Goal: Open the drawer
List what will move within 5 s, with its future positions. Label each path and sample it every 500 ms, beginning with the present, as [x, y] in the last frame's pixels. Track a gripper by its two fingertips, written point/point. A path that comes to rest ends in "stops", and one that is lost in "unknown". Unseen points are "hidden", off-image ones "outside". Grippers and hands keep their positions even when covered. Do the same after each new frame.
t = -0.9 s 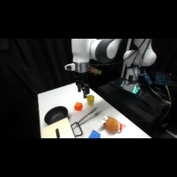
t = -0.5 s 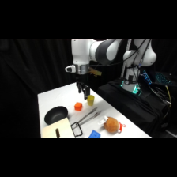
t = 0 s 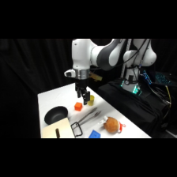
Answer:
wooden drawer with red front and black handle: [70, 132] [70, 132] [70, 132] [70, 132] [70, 132] [70, 132] [70, 132] [70, 132] [74, 130] [78, 127] [82, 124]
wooden box with slot: [58, 132] [58, 132] [58, 132] [58, 132] [58, 132] [58, 132] [58, 132] [59, 132] [59, 132] [62, 131] [65, 129]
metal tongs: [87, 118] [87, 118] [87, 118] [87, 118] [87, 118] [87, 118] [87, 118] [87, 118] [87, 118] [89, 117] [92, 115]
gripper: [79, 97]/[85, 104] [74, 103]/[80, 111] [73, 109]/[79, 118] [72, 115]/[78, 125] [71, 118]/[76, 128] [72, 118]/[76, 128] [73, 120]/[78, 129] [73, 120]/[78, 129] [76, 118]/[81, 127] [80, 114]/[85, 123] [84, 110]/[89, 118]

